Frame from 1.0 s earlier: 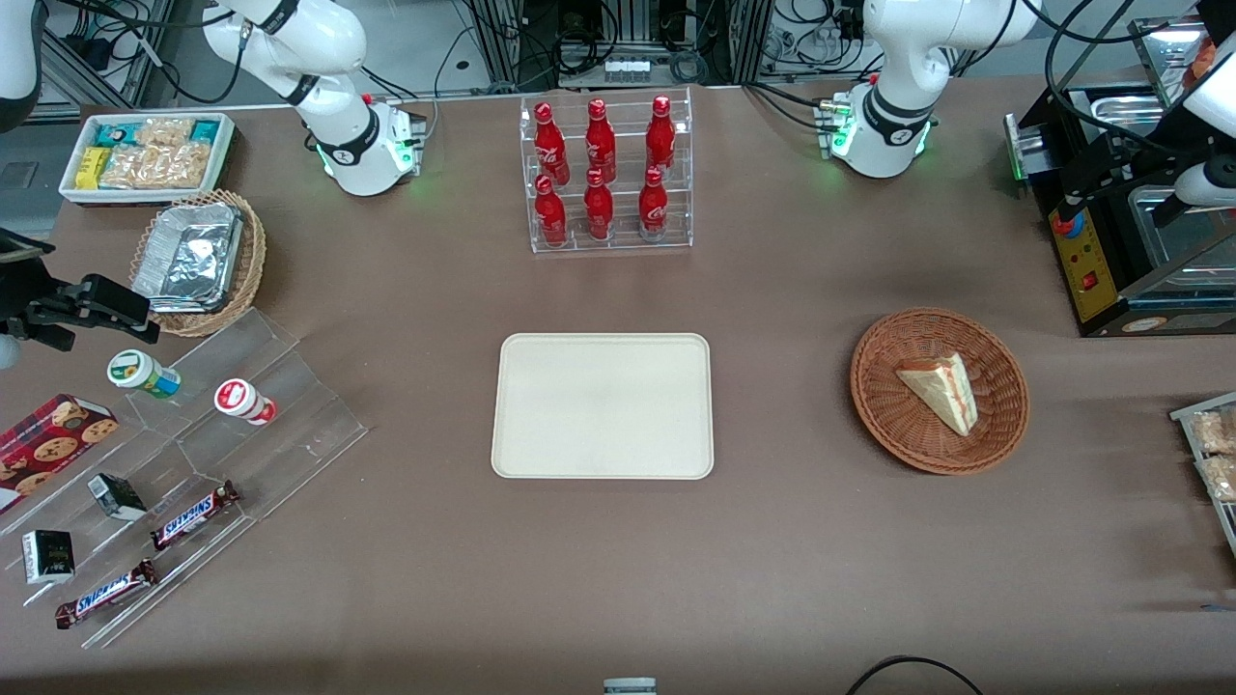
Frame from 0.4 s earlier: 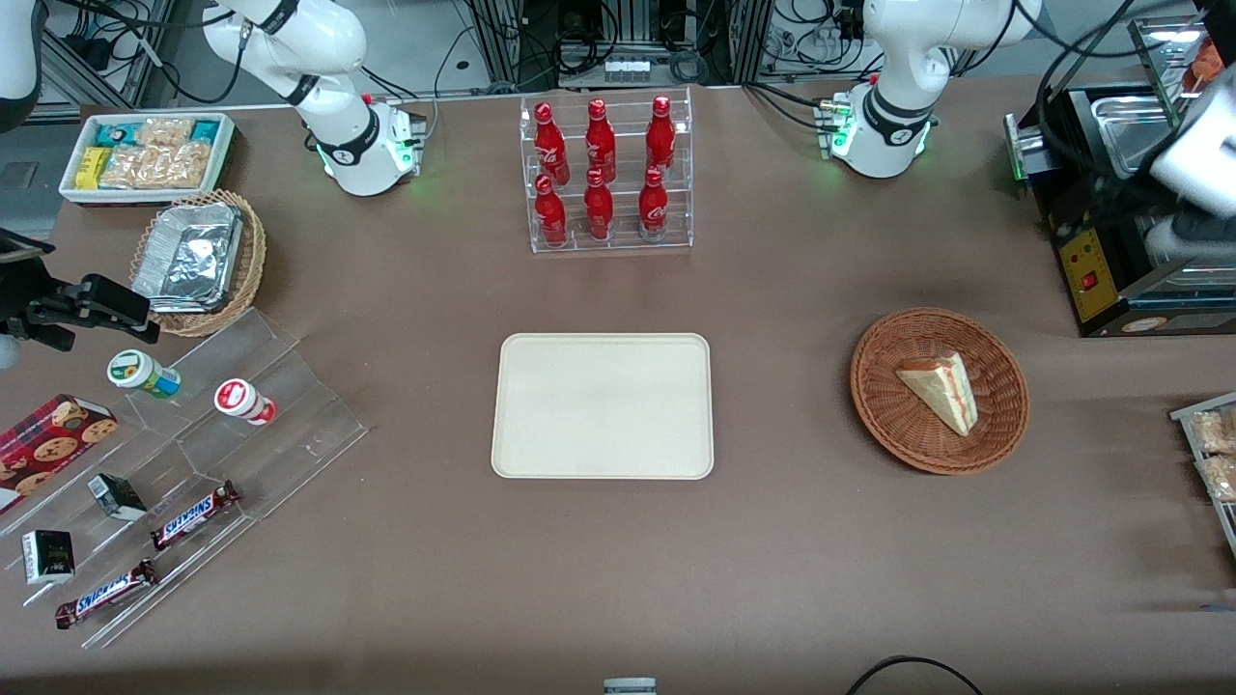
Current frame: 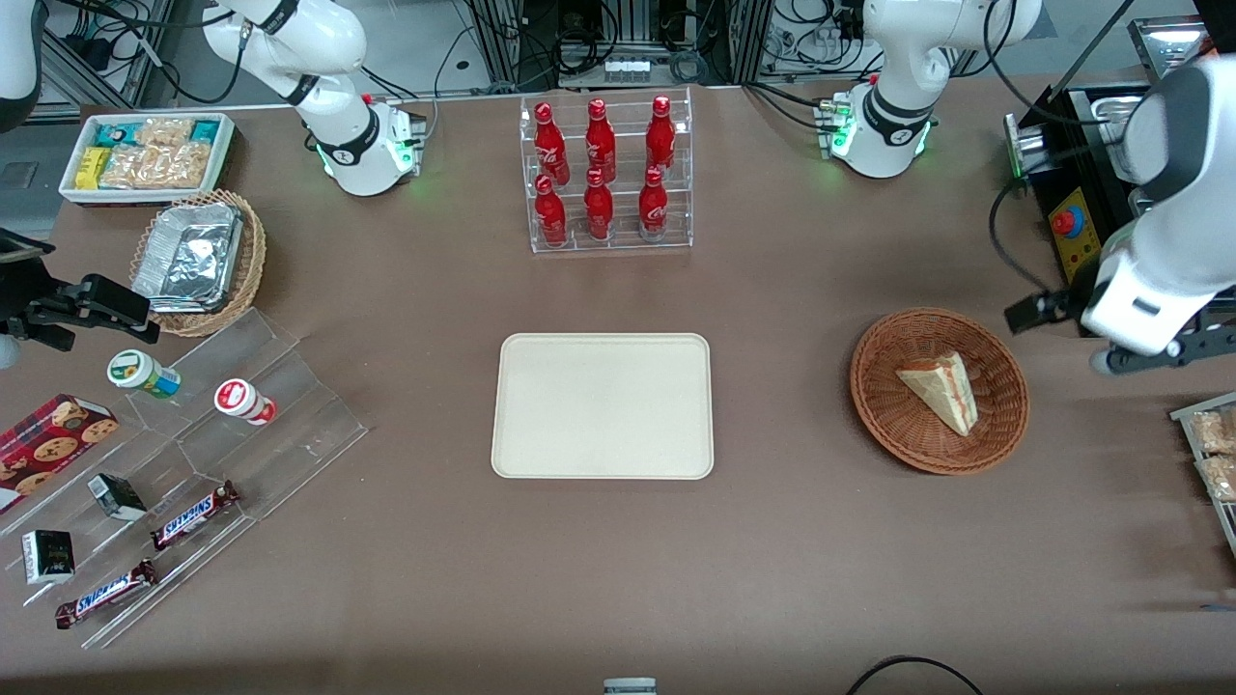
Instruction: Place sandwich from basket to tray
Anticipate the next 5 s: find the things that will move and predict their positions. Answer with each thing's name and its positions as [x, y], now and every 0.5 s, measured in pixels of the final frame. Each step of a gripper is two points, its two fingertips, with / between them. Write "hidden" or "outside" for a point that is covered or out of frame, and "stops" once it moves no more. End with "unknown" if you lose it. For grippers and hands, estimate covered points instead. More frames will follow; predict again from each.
triangular sandwich: [942, 390] [942, 390] [942, 390] [942, 391] [940, 393] [918, 379] [827, 355] [707, 358] [660, 384] [656, 394] [657, 394]
gripper: [1018, 323]/[1090, 308] [972, 371]/[1017, 337] [948, 387]/[982, 351] [931, 389]/[962, 355] [936, 390]/[949, 372] [926, 365]/[937, 355] [821, 327]/[831, 322] [692, 321]/[702, 320] [657, 362]/[666, 361] [652, 376]/[661, 376] [641, 379]/[672, 377]

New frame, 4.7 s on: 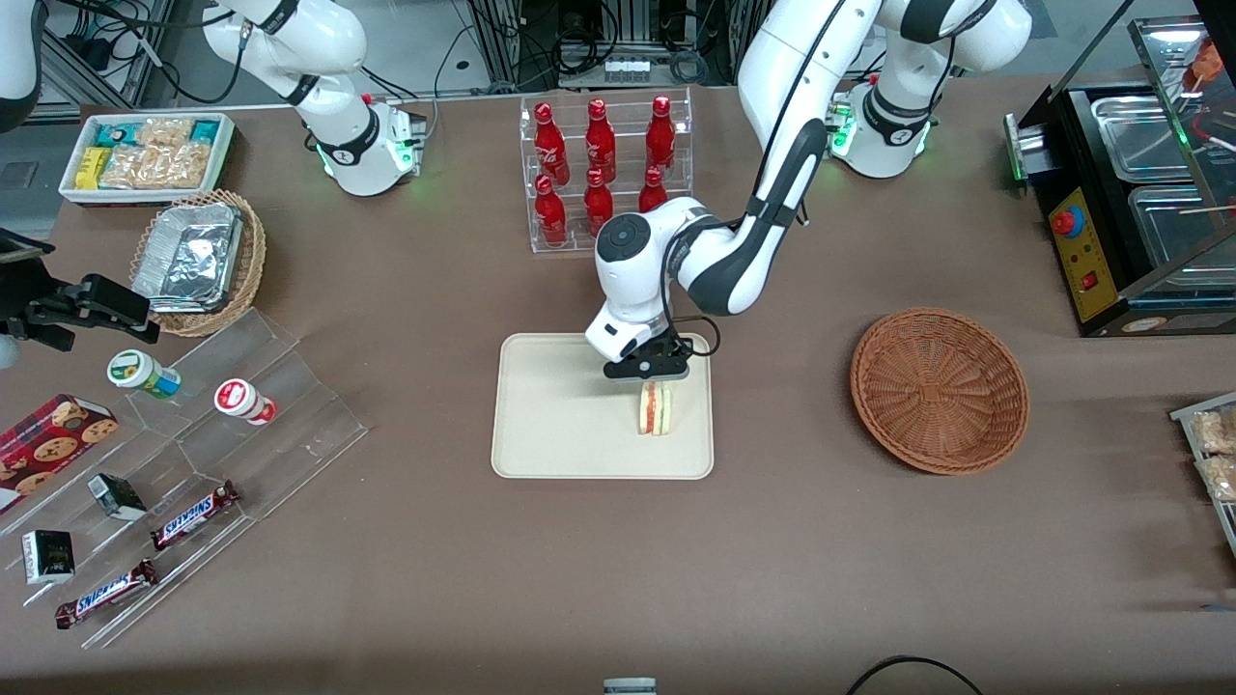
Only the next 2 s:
gripper: [653, 377]/[662, 377] [635, 383]/[680, 375] [705, 327]/[769, 302] [880, 260]/[958, 238] [1048, 252]/[1129, 240]

